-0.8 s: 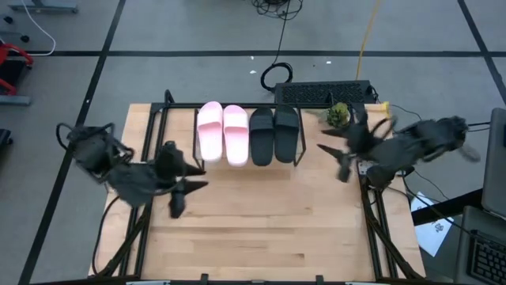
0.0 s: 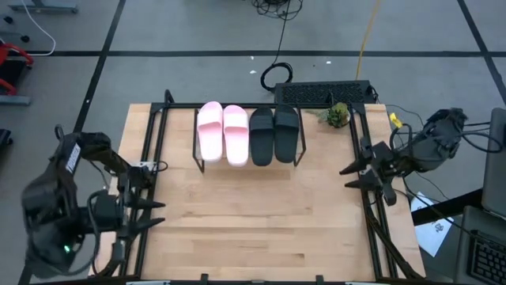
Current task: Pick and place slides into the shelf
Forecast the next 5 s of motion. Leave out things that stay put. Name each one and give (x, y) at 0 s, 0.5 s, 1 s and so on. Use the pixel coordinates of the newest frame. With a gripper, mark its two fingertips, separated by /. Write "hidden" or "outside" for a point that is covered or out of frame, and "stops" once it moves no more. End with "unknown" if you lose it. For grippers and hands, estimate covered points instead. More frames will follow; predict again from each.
robot's left gripper: (166, 207)/(166, 220) (184, 206)/(187, 217) (218, 207)/(221, 216) (221, 197)/(219, 207) (187, 175)/(184, 184) (178, 169)/(175, 177) (181, 173)/(177, 181) (184, 177)/(181, 185) (185, 176)/(182, 184) (186, 169)/(184, 177) (195, 173)/(194, 180)
robot's right gripper: (344, 185)/(340, 174) (336, 198)/(332, 188) (344, 191)/(339, 180) (351, 193)/(344, 182) (360, 174)/(354, 164) (354, 179)/(348, 170) (343, 191)/(338, 182) (334, 196)/(330, 188) (325, 188)/(323, 180) (320, 173)/(320, 165) (318, 167)/(319, 160)

